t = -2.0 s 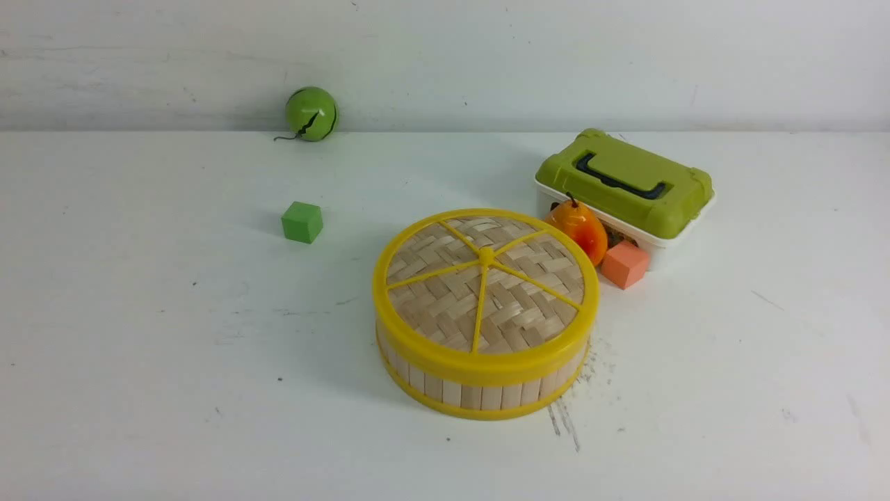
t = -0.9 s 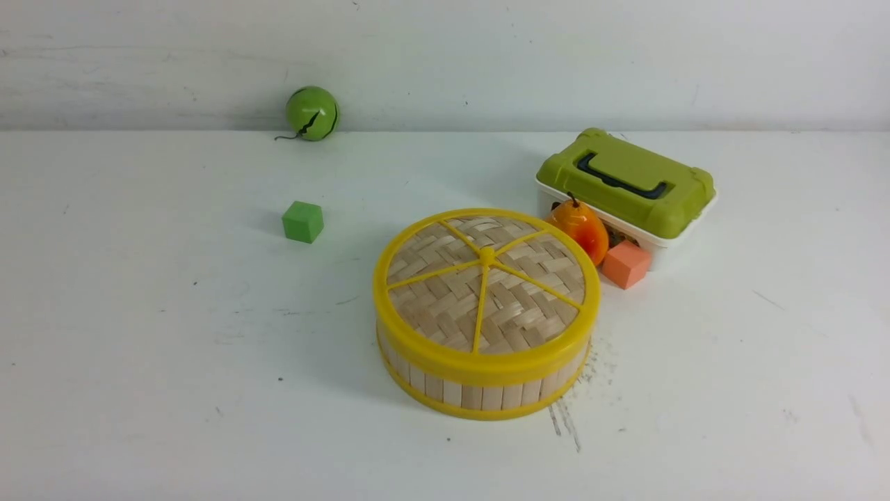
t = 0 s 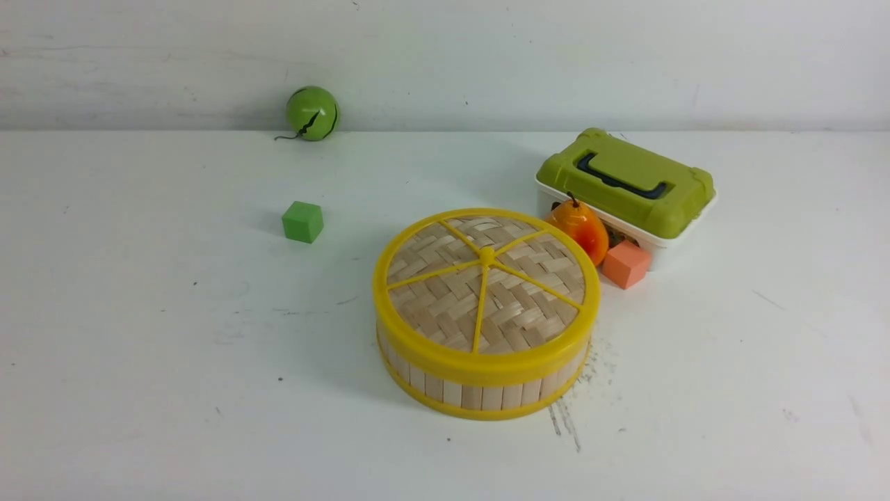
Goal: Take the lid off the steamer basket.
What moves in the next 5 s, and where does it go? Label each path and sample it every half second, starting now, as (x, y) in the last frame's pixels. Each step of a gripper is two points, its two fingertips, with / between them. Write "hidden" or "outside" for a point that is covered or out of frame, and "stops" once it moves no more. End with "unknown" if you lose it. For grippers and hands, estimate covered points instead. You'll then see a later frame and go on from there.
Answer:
yellow-rimmed woven steamer lid: (487, 292) (487, 292) (487, 292) (487, 292) (487, 292) (487, 292) (487, 292) (487, 292) (492, 259) (727, 178) (719, 337)
robot's right gripper: outside outside outside outside (844, 181)/(846, 180) (562, 171)/(569, 167) (473, 257)/(510, 236) (477, 264)/(497, 253) (487, 227)/(498, 221) (727, 131)/(742, 124) (728, 330)/(741, 327)

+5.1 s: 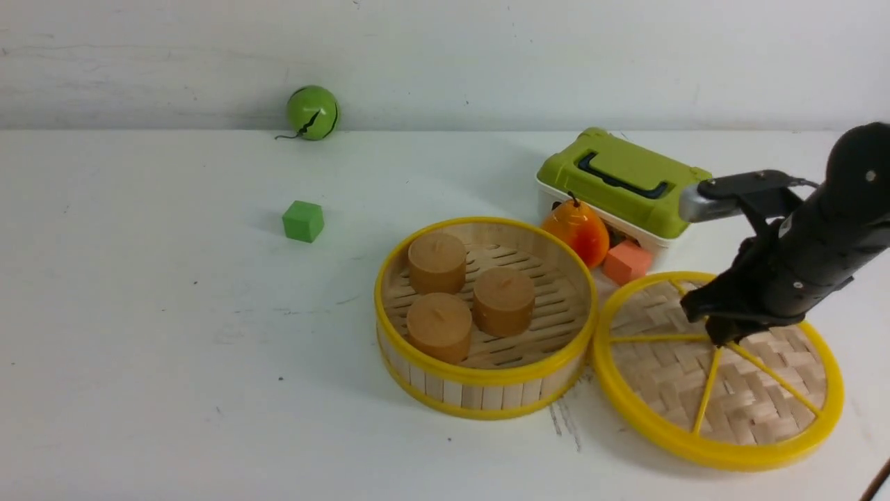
robot's right gripper: (714, 332)/(727, 329) (699, 336)/(729, 330) (866, 147)/(885, 145) outside outside outside outside outside outside stops

